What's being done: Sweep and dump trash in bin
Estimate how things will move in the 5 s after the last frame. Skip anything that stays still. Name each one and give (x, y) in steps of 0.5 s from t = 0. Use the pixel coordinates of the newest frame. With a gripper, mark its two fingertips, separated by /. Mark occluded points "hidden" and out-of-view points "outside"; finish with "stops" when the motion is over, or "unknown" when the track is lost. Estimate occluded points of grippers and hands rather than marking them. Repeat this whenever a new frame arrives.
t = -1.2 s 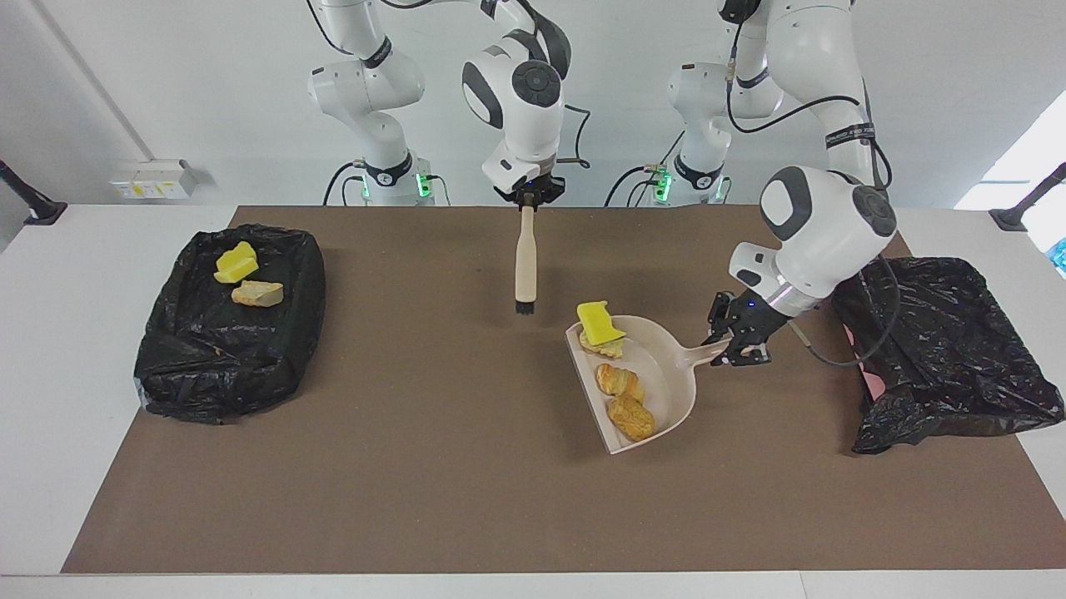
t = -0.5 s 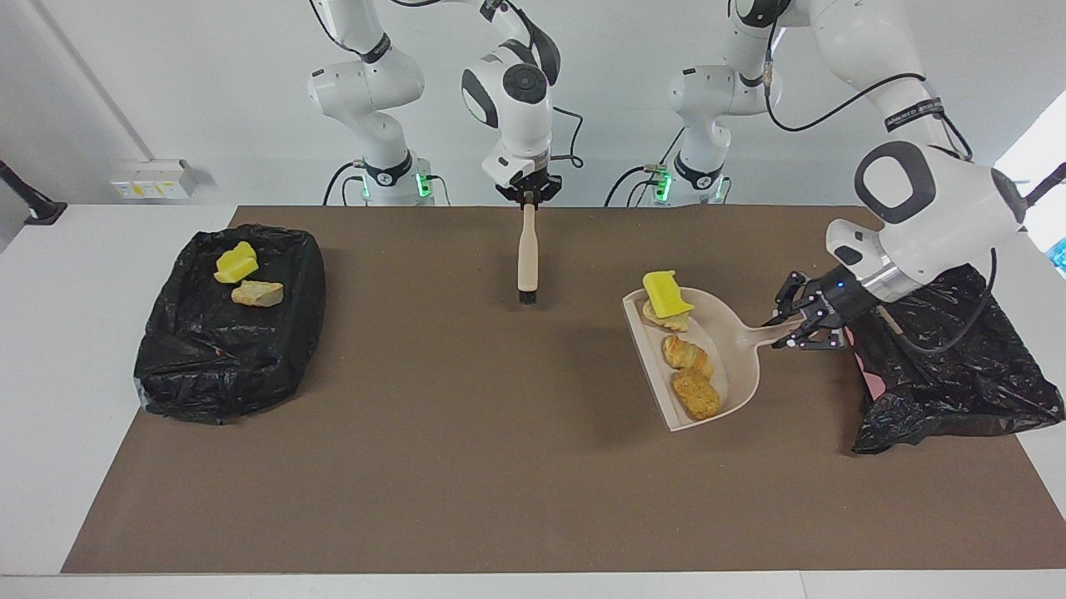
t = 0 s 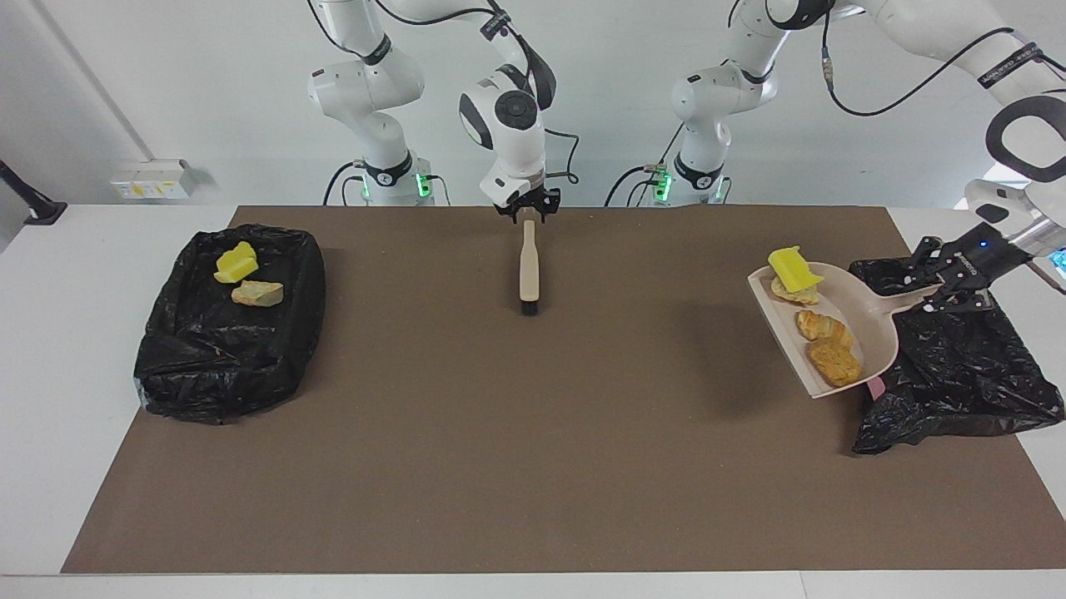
beige dustpan: (833, 324) (866, 308) (912, 307) (1013, 316) (1029, 317) (1042, 301) (1005, 300) (910, 305) (808, 323) (664, 359) (571, 379)
yellow and green sponge: (793, 270) (826, 257) (863, 259) (938, 284) (931, 316) (918, 331) (918, 331) hidden (918, 331) stops
pale bread chunk: (794, 291) (829, 276) (872, 276) (966, 288) (970, 304) (948, 323) (946, 323) hidden (946, 323) stops
crusty bread slice: (821, 328) (856, 313) (898, 313) (980, 327) (956, 345) (953, 351) (953, 351) hidden (953, 351) stops
golden brown nugget: (833, 361) (864, 344) (904, 342) (978, 355) (944, 373) (934, 378) stops
robot's left gripper: (902, 296)/(913, 312) (973, 272)/(984, 286) (1055, 263)/outside outside outside outside outside (955, 236)/(971, 250) (816, 258)/(833, 268) (684, 283)/(702, 290) (579, 307)/(595, 310)
robot's right gripper: (517, 221)/(541, 221) (487, 251)/(529, 252) (442, 277)/(489, 278) (377, 283)/(427, 288) (292, 240)/(349, 244) (240, 185)/(299, 191) (234, 186)/(294, 189) stops

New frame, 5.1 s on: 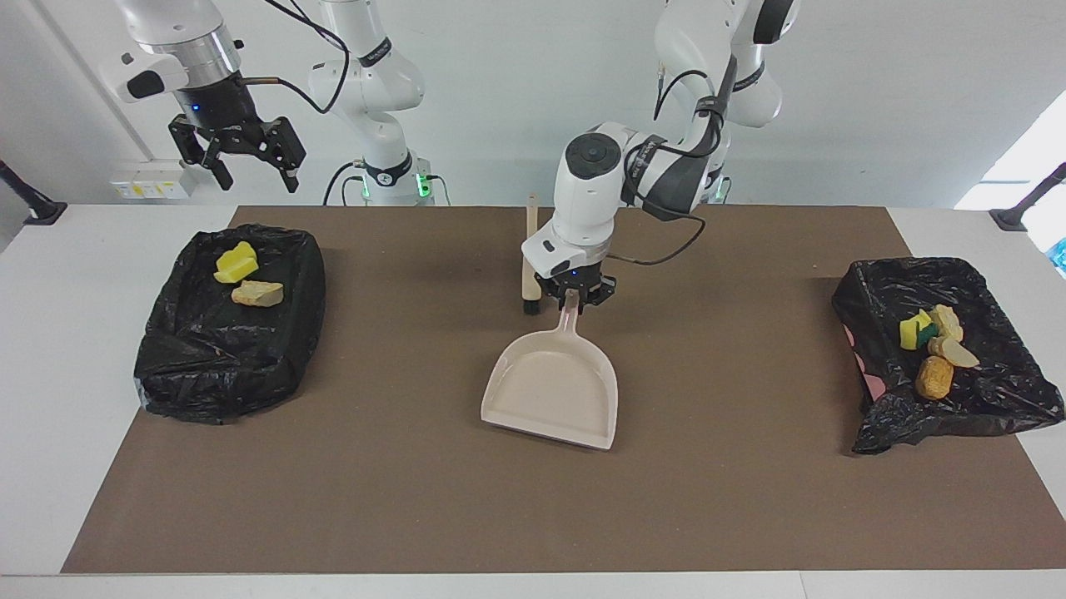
beige dustpan: (553, 383) (533, 383) (521, 388) stops
robot's left gripper: (565, 308)/(582, 311) (523, 319)/(541, 321) (561, 333)/(611, 338) (667, 357)/(719, 360) (757, 355)/(812, 357) (817, 336)/(872, 336) (837, 287)/(893, 288) (844, 246)/(901, 245) (839, 227)/(895, 226) (835, 232)/(891, 232) (831, 238)/(888, 237)

